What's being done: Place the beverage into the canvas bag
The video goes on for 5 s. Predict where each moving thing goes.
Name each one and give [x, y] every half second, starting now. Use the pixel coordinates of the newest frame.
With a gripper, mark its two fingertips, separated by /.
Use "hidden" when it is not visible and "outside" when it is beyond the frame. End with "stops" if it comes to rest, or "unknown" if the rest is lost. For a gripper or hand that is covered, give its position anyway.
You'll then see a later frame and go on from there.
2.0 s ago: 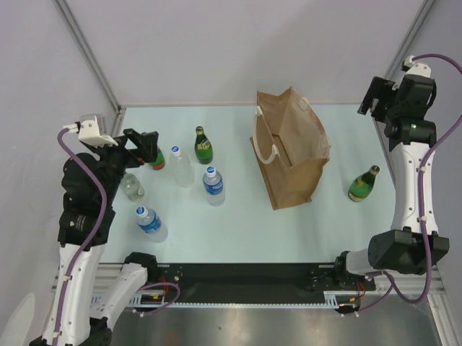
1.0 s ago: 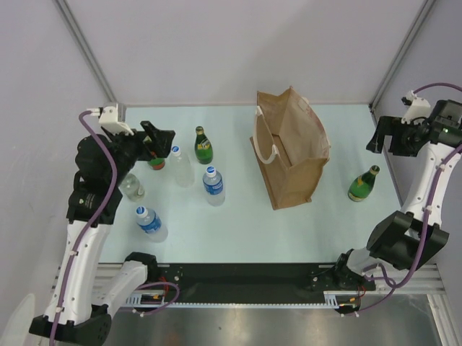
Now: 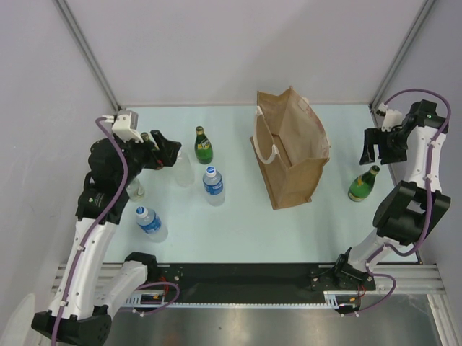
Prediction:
green glass bottle: [363, 185] [363, 185] [363, 185] [363, 185] [363, 184] [364, 152] [355, 126] [332, 105] [296, 106] [285, 120] [281, 129]
robot's right gripper: [361, 163]/[381, 163] [364, 171]/[380, 171] [366, 171]/[378, 170] [364, 173]/[376, 173] [368, 173]/[376, 172] [369, 146]/[377, 145] [356, 107]/[364, 103] [332, 83]/[340, 79] [294, 82]/[301, 77] [282, 103]/[288, 99] [278, 118]/[283, 114]

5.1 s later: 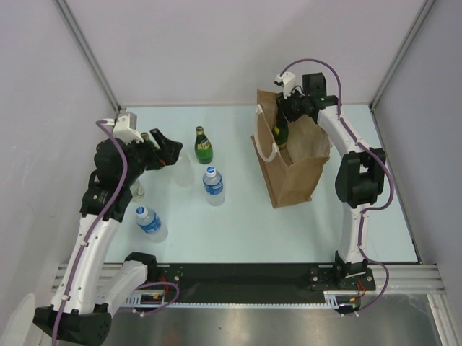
water bottle with blue label: [214, 187] [214, 187] [214, 187] [214, 187] [214, 187] [214, 187] [214, 187] [214, 187] [218, 174] [236, 135] [274, 90]
robot's left gripper: [157, 148]/[180, 144] [158, 148]/[181, 144] [172, 147]/[194, 144] [192, 159]/[216, 159] [193, 163]/[219, 165] [171, 155]/[199, 150] [153, 161]/[181, 153] [149, 165]/[177, 156] [149, 164]/[177, 155] [156, 161]/[183, 153] [165, 159]/[192, 152]
robot's right gripper: [278, 117]/[283, 113] [279, 117]/[284, 113] [280, 103]/[294, 93] [274, 118]/[284, 103] [260, 157]/[261, 137] [233, 184]/[225, 162] [214, 182]/[208, 162] [209, 184]/[206, 170] [207, 176]/[206, 169] [227, 121]/[228, 114] [271, 65]/[276, 57]

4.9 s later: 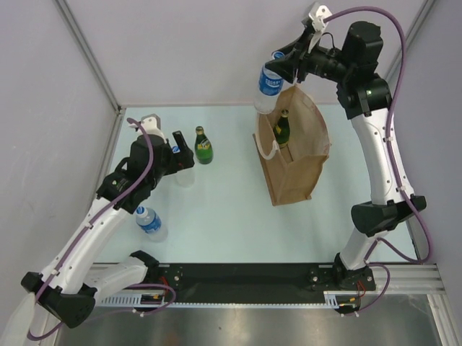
water bottle with blue label: [270, 84] [288, 113] [277, 124] [267, 124] [265, 123] [268, 125] stops
robot's right gripper: [266, 63]/[271, 55] [283, 92]/[288, 87] [268, 110]/[272, 105] [261, 109]/[265, 105] [260, 106]/[264, 102] [266, 112]/[272, 106] [265, 113]/[275, 102] [262, 107]/[272, 94] [247, 134]/[252, 118] [278, 112]/[289, 104] [286, 119]/[297, 117]

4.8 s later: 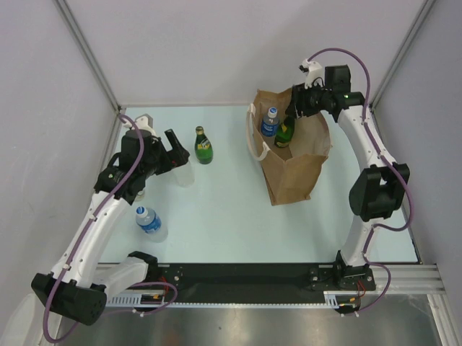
robot's left gripper: [163, 162]/[187, 153] [164, 164]/[188, 155] [165, 164]/[188, 155] [165, 165]/[189, 156] [167, 165]/[190, 156] [167, 165]/[190, 157] [167, 166]/[191, 157] [168, 164]/[191, 156] [156, 154]/[181, 146] [145, 163]/[171, 154] [145, 167]/[170, 158]
robot's right gripper: [286, 113]/[296, 109] [286, 118]/[298, 116] [284, 116]/[293, 114] [282, 116]/[291, 114] [280, 114]/[286, 112] [275, 113]/[281, 109] [279, 112]/[291, 105] [277, 104]/[290, 95] [241, 142]/[242, 122] [198, 138]/[210, 123] [194, 136]/[208, 125]

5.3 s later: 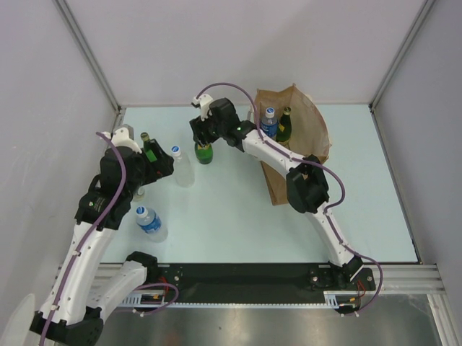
green glass bottle: [203, 146] [202, 147] [208, 146] [233, 119] [270, 105] [289, 130] [291, 139] [288, 141] stops
robot's left gripper: [145, 167]/[171, 158] [146, 168]/[172, 159] [147, 170]/[172, 161] [154, 165]/[178, 156] [160, 162]/[184, 153] [163, 160]/[186, 152] [164, 160]/[187, 152] [165, 162]/[188, 154] [168, 162]/[190, 154] [170, 163]/[193, 155] [170, 155]/[193, 148]
robot's right gripper: [194, 140]/[206, 131] [193, 135]/[200, 130] [197, 136]/[201, 132] [227, 98]/[230, 93] [271, 80]/[276, 75] [285, 113]/[290, 109] [287, 123]/[292, 120] [284, 125]/[290, 122] [284, 125]/[294, 118] [280, 110]/[297, 96] [276, 119]/[289, 105]

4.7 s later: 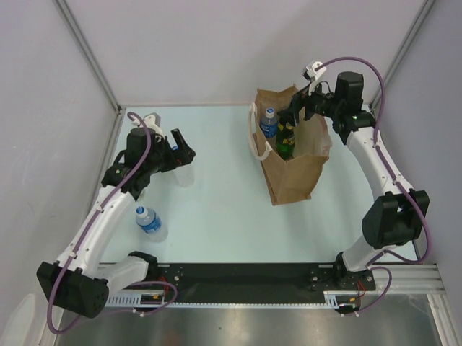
clear unlabelled plastic bottle: [181, 167] [181, 167] [181, 167] [181, 167] [199, 164] [221, 148] [245, 124] [264, 112] [273, 124] [274, 137] [273, 141]
robot's left gripper: [171, 160]/[194, 153] [168, 154]/[189, 148] [169, 158]/[184, 155] [173, 154]/[181, 152] [190, 155]/[198, 156] [214, 135]/[222, 139] [235, 108]/[243, 111] [248, 90]/[256, 93] [268, 109]/[275, 112] [273, 122]/[280, 126] [275, 129]/[282, 133]
robot's right gripper: [278, 112]/[293, 97] [276, 121]/[288, 106] [276, 122]/[288, 108] [276, 124]/[288, 110] [276, 123]/[288, 109] [277, 126]/[288, 111] [290, 128]/[293, 123] [285, 158]/[286, 155] [289, 157]/[291, 153] [306, 141]/[308, 138] [306, 139]/[309, 136]

